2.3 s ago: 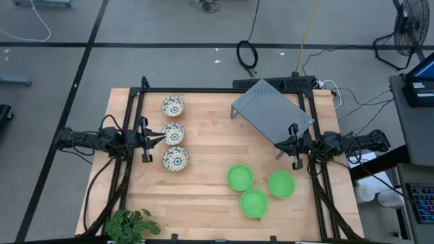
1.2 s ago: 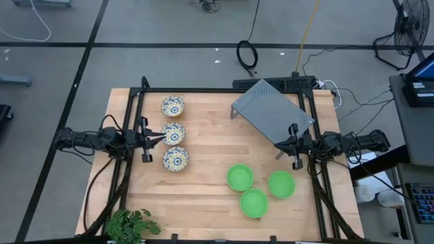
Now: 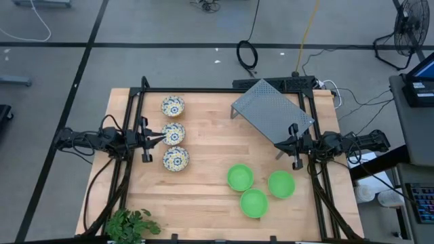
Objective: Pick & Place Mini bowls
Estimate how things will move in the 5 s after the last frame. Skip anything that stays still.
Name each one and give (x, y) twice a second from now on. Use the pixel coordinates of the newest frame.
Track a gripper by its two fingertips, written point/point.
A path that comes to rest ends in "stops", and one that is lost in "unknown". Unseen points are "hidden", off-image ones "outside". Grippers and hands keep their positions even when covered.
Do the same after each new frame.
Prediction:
robot's left gripper: (166, 135)/(166, 137) (166, 135)/(166, 137) (165, 135)/(166, 137) (163, 130)/(163, 132) (158, 111)/(159, 112) (158, 98)/(162, 101) (158, 101)/(164, 103) (156, 101)/(163, 103) (157, 104)/(164, 107) (161, 106)/(163, 107) (161, 107)/(162, 108)

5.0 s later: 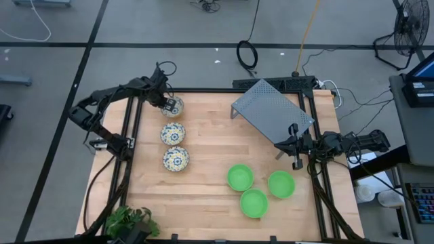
patterned yellow bowl: (172, 106) (177, 101) (189, 111) (205, 133) (217, 142) (219, 134) (220, 128) (219, 120) (218, 112) stops
robot's left gripper: (161, 107)/(162, 108) (168, 94)/(168, 94) (181, 97)/(181, 97) (201, 134)/(201, 134) (207, 131)/(207, 131) (204, 119)/(204, 119) (209, 128)/(209, 128) (206, 116)/(206, 116) stops
robot's right gripper: (274, 146)/(274, 146) (274, 146)/(274, 146) (274, 146)/(274, 146) (274, 146)/(274, 146) (275, 144)/(275, 144) (276, 144)/(276, 144) (276, 144)/(276, 144) (227, 140)/(230, 134) (228, 137)/(237, 128) (227, 120)/(236, 114) (229, 116)/(230, 115)

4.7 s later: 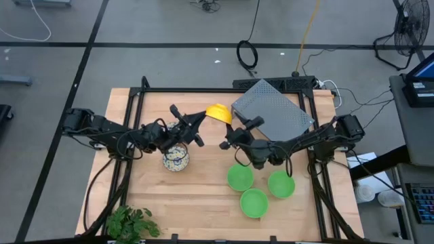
patterned yellow bowl: (219, 113) (221, 110) (218, 119) (233, 99) (244, 93) (251, 98) (259, 102) (258, 100) stops
robot's left gripper: (206, 112)/(206, 112) (208, 114)/(208, 115) (207, 109)/(215, 123) (205, 109)/(216, 127) (205, 103)/(216, 120) (206, 104)/(216, 121) (206, 104)/(216, 121) (206, 104)/(216, 121) (206, 104)/(216, 121) (206, 104)/(216, 121) (202, 112)/(207, 131)
robot's right gripper: (226, 118)/(234, 112) (230, 115)/(230, 114) (228, 116)/(228, 116) (251, 80)/(252, 80) (263, 76)/(263, 76) (263, 89)/(263, 89) (267, 96)/(267, 96) (263, 95)/(265, 94) (265, 94)/(267, 92) (268, 87)/(272, 85) (267, 100)/(268, 96)

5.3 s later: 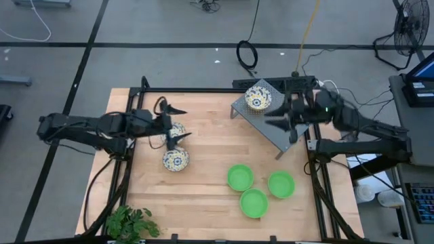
robot's left gripper: (188, 113)/(191, 132) (172, 111)/(177, 128) (168, 110)/(176, 124) (169, 126)/(176, 136) (155, 127)/(168, 131) (155, 132)/(167, 138) (157, 131)/(169, 137) (157, 130)/(169, 137) (156, 129)/(169, 136) (159, 124)/(171, 129) (160, 125)/(172, 130)
robot's right gripper: (265, 121)/(265, 116) (263, 151)/(262, 145) (265, 153)/(264, 147) (264, 153)/(263, 147) (262, 154)/(260, 148) (259, 149)/(258, 143) (255, 145)/(254, 139) (245, 124)/(246, 118) stops

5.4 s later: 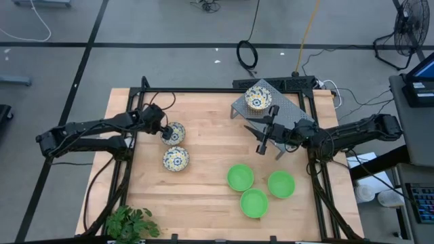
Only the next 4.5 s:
robot's left gripper: (161, 125)/(172, 132) (161, 126)/(171, 132) (163, 127)/(168, 130) (163, 127)/(167, 129) (164, 130)/(167, 132) (163, 131)/(167, 133) (162, 130)/(166, 132) (161, 129)/(165, 130) (163, 134)/(167, 135) (159, 131)/(163, 132)

